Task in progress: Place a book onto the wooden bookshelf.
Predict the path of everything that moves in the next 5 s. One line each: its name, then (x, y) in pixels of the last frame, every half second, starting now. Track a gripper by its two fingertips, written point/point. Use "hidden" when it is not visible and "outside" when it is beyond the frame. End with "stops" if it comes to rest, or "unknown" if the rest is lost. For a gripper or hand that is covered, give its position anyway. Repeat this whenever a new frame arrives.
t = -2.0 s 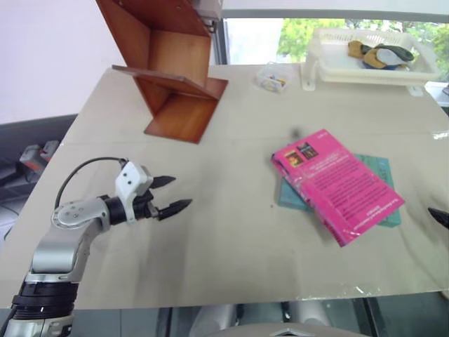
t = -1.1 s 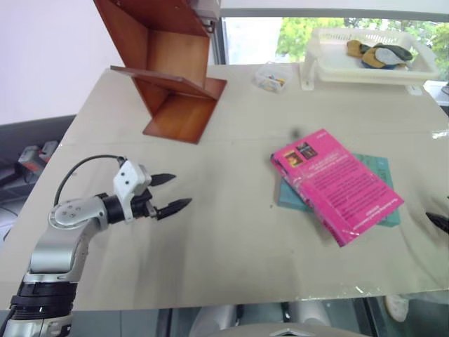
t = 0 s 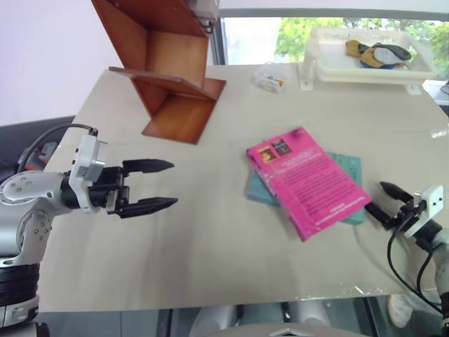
pink book: (306, 181) (290, 179) (279, 178) (274, 178) (255, 182) (248, 183) (272, 180) (271, 180) (264, 180) (249, 183) (248, 184)
teal book: (309, 181) (295, 179) (285, 178) (281, 178) (278, 176) (277, 176) (281, 178) (279, 178) (279, 177) (276, 176) (276, 176)
left gripper: (175, 165)/(178, 200) (176, 165)/(179, 200) (177, 166)/(181, 200) (177, 168)/(181, 202) (177, 169)/(180, 203) (177, 173)/(180, 206) (183, 188)/(192, 208) (187, 190)/(195, 208) (169, 169)/(175, 199) stops
right gripper: (358, 199)/(380, 183) (341, 184)/(364, 167) (329, 168)/(353, 150) (309, 165)/(331, 145) (286, 168)/(306, 147) (278, 167)/(297, 147) (303, 165)/(325, 144) (306, 167)/(326, 144) (293, 158)/(313, 136) (280, 164)/(297, 142) (295, 159)/(314, 136)

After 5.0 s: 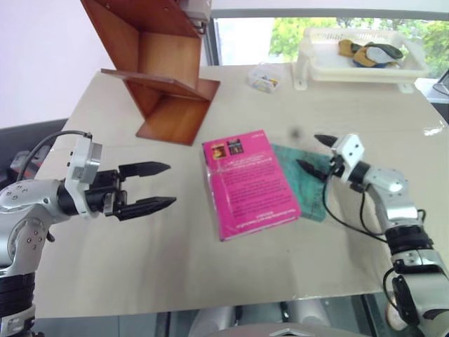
pink book: (248, 184) (248, 184) (256, 183) (261, 183) (262, 183) (260, 156) (284, 95) (260, 67) (232, 51) (169, 58) (161, 61)
teal book: (276, 176) (276, 176) (284, 177) (286, 178) (286, 178) (286, 178) (286, 178) (286, 178) (287, 178) (282, 176) (281, 176)
left gripper: (171, 167)/(177, 199) (190, 190)/(198, 216) (219, 197)/(223, 201) (234, 194)/(232, 204) (246, 190)/(241, 199) (240, 170)/(237, 178) (250, 134)/(243, 123) (228, 76)/(226, 62) (197, 39)/(194, 53) (147, 48)/(145, 65) (138, 29)/(144, 69)
right gripper: (295, 159)/(314, 136) (337, 166)/(359, 141) (370, 211)/(373, 173) (374, 232)/(370, 185) (376, 232)/(375, 186) (380, 210)/(384, 167) (415, 150)/(415, 112) outside outside outside outside

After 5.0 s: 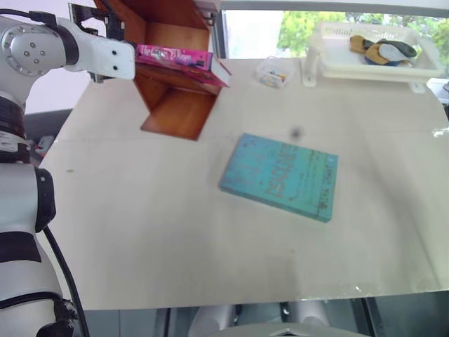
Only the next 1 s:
left gripper: (138, 29)/(144, 69) (127, 24)/(137, 74) (112, 114)/(134, 147)

